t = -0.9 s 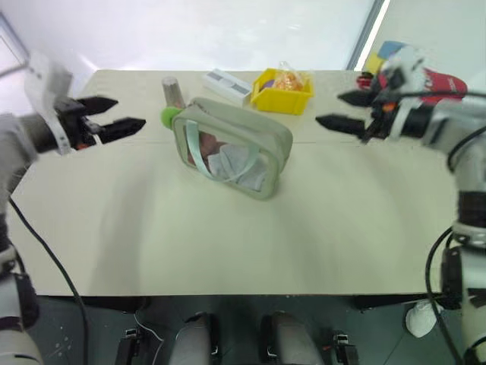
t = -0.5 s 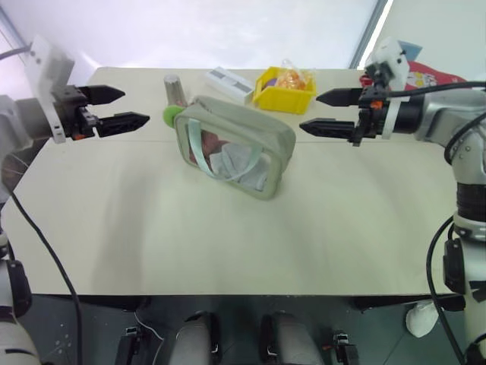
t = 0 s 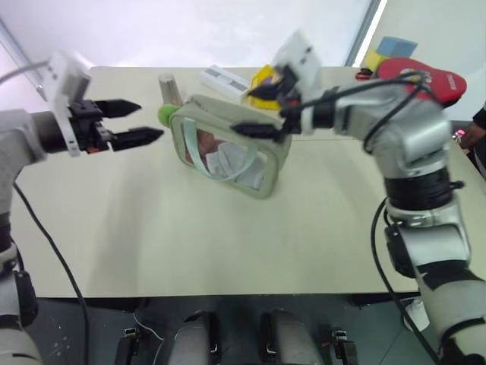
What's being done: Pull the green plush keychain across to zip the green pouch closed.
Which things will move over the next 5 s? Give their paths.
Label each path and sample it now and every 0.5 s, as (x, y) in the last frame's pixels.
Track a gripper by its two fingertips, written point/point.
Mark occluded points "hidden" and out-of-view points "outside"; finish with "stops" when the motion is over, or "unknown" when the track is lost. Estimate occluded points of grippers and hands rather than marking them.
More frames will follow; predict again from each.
green pouch with clear window: (229, 146) (227, 150) (225, 154) (225, 162) (225, 174) (224, 179) stops
green plush keychain: (169, 115) (165, 125) (161, 136) (157, 147) (152, 163) (149, 171) (156, 171) (176, 163) (196, 156) (203, 151) (203, 149)
left gripper: (142, 106)/(164, 132) (144, 109)/(167, 136) (146, 112)/(169, 139) (148, 113)/(171, 140) (148, 114)/(171, 141) (134, 138)/(155, 166) (139, 158)/(156, 185) (163, 154)/(175, 176) (188, 149)/(193, 167) (189, 148)/(195, 168) (178, 157)/(185, 172)
right gripper: (247, 93)/(230, 127) (245, 113)/(234, 137) (243, 133)/(237, 147) (245, 142)/(241, 151) (250, 146)/(250, 169) (267, 161)/(267, 186) (274, 173)/(272, 182) (273, 172)/(271, 180) (273, 170)/(270, 179) (272, 164)/(269, 175) (270, 151)/(268, 168)

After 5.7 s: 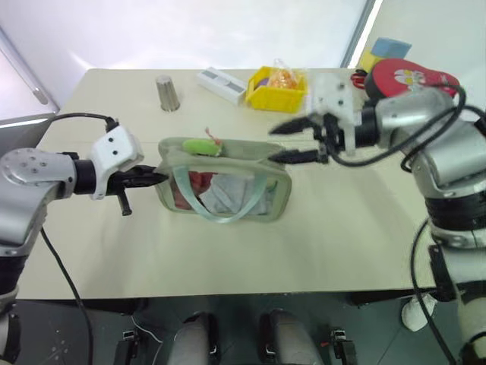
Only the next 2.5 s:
green plush keychain: (202, 147) (205, 149) (204, 144) (294, 122) hidden (300, 185)
left gripper: (162, 170)/(169, 177) (165, 173)/(172, 180) (163, 171)/(171, 179) (165, 170)/(173, 177) (168, 171)/(176, 178) (156, 151)/(169, 173)
right gripper: (268, 132)/(267, 158) (200, 129)/(195, 157) (207, 138)/(200, 151) (295, 118)/(288, 127) (304, 157)/(299, 165) (314, 139)/(303, 160)

